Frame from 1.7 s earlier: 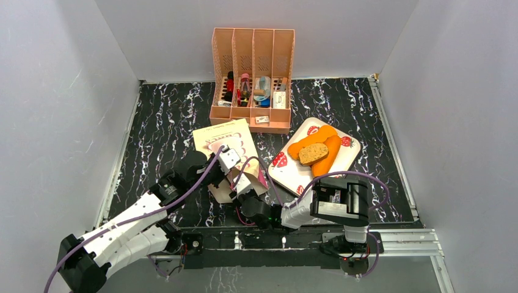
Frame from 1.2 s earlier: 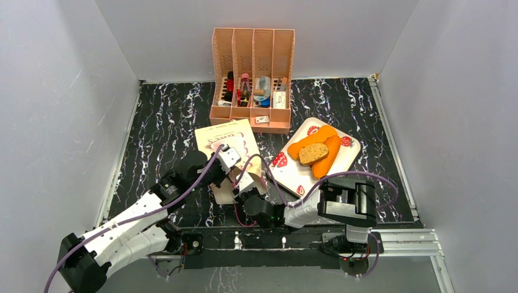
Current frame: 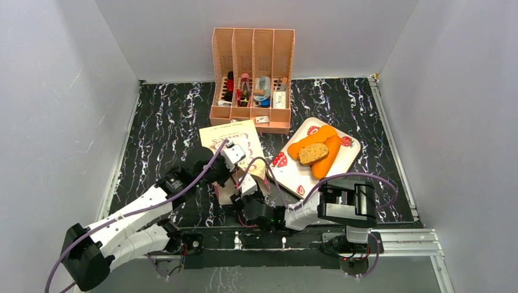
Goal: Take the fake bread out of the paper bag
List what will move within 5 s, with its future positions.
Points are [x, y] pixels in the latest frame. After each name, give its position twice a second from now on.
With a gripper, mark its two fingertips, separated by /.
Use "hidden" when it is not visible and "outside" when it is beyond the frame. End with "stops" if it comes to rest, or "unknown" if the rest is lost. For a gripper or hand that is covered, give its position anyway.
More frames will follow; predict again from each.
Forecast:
cream and pink paper bag: [234, 160] [237, 161] [240, 162] [227, 154] [212, 146] [207, 148] [202, 151] [199, 151] [196, 152] stops
black-tipped tongs: [238, 193] [240, 195] [242, 196] [231, 189] [218, 181] [217, 177] [219, 172] [221, 176] [223, 178] stops
robot's left gripper: [236, 167]/[236, 167] [242, 166]/[242, 166] [240, 164]/[240, 164] [237, 157]/[237, 157] [214, 145]/[214, 145] [209, 145]/[209, 145] [201, 148]/[201, 148] [201, 148]/[201, 148] [204, 148]/[204, 148] [204, 151]/[204, 151] [203, 153]/[203, 153]
robot's right gripper: [233, 196]/[242, 189] [238, 200]/[248, 193] [234, 212]/[243, 204] [232, 209]/[242, 201] [216, 192]/[227, 185] [209, 182]/[220, 177] [218, 174]/[229, 170] [223, 191]/[232, 184] [223, 193]/[231, 185] [226, 191]/[235, 182] [221, 192]/[230, 183]

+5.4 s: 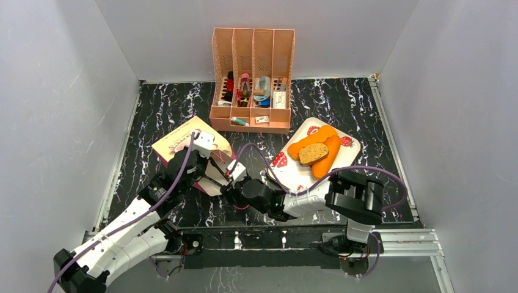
cream and pink paper bag: [193, 154] [193, 154] [193, 155] [191, 155] [191, 155] [190, 155] [187, 154] [183, 154] [181, 154] stops
striped fake croissant: hidden hidden hidden hidden hidden hidden hidden [206, 155] [214, 154] [238, 149] [279, 134]
black-tipped tongs: [220, 180] [218, 177] [216, 176] [213, 176] [210, 175] [206, 173] [210, 174] [219, 173] [235, 175] [260, 177] [291, 168]
robot's left gripper: [203, 154]/[203, 154] [204, 155]/[204, 155] [204, 156]/[204, 156] [204, 156]/[204, 156] [204, 156]/[204, 156] [202, 154]/[202, 154] [194, 152]/[194, 152] [191, 152]/[191, 152] [191, 151]/[191, 151] [187, 148]/[187, 148] [188, 147]/[188, 147]
robot's right gripper: [220, 189]/[229, 179] [221, 189]/[230, 180] [217, 186]/[225, 178] [217, 184]/[221, 180] [208, 184]/[214, 178] [208, 180]/[209, 179] [219, 182]/[220, 182] [227, 180]/[228, 179] [242, 180]/[243, 180] [270, 180]/[272, 179] [302, 167]/[304, 167]

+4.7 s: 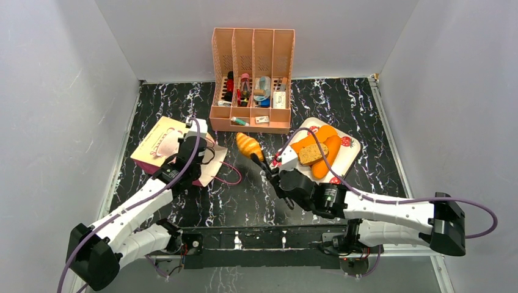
cream and pink paper bag: [178, 152] [179, 152] [186, 152] [188, 154] stops
striped fake croissant: [249, 146] [299, 126] [348, 132] [360, 140] [346, 137] [346, 139] [346, 140] [347, 143] stops
black-tipped tongs: [271, 178] [304, 161] [338, 164] [343, 164] [334, 163] [333, 165] [330, 168] [328, 169] [327, 172] [327, 170] [314, 166]
robot's right gripper: [272, 180]/[273, 179] [304, 167]/[306, 167] [338, 171]/[339, 172] [344, 170]/[345, 171] [334, 165]/[335, 165] [333, 167]/[334, 168] [328, 169]/[333, 172] [326, 169]/[332, 174] stops

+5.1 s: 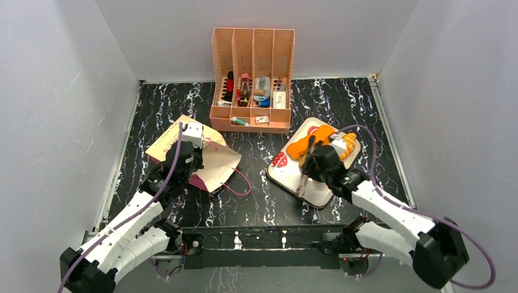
black-tipped tongs: [307, 167] [273, 178] [247, 185] [228, 190] [223, 188] [226, 186] stops
robot's left gripper: [198, 150]/[198, 150] [202, 152]/[202, 152] [203, 153]/[203, 153] [205, 153]/[205, 153] [205, 155]/[205, 155] stops
robot's right gripper: [303, 167]/[308, 169] [267, 180]/[273, 180] [241, 195]/[246, 193] [225, 196]/[230, 193] [220, 188]/[229, 182] [227, 189]/[237, 183] [230, 193]/[239, 187] [227, 195]/[236, 187] [230, 195]/[239, 188] [230, 192]/[236, 188] [228, 189]/[232, 186]

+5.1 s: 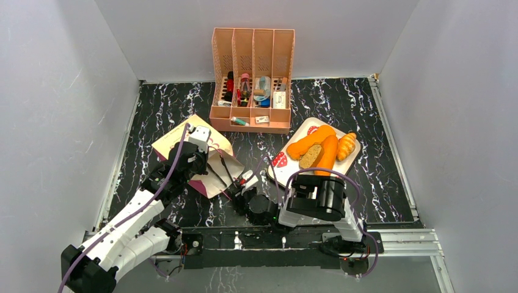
cream and pink paper bag: [197, 155] [197, 155] [197, 155] [198, 155] [199, 155] [200, 155] [196, 155] [192, 154] [187, 155] stops
black-tipped tongs: [230, 185] [231, 187] [227, 176] [226, 175] [226, 173] [228, 167] [224, 165] [216, 163] [208, 160] [206, 160] [218, 164]
robot's right gripper: [228, 189]/[233, 186] [229, 191]/[232, 189] [227, 179]/[229, 178] [225, 177]/[226, 178] [229, 171]/[230, 174] [228, 167]/[230, 170] [223, 163]/[226, 167] [217, 162]/[220, 166] [209, 161]/[212, 164] [210, 162]/[211, 163] [229, 165]/[230, 165]

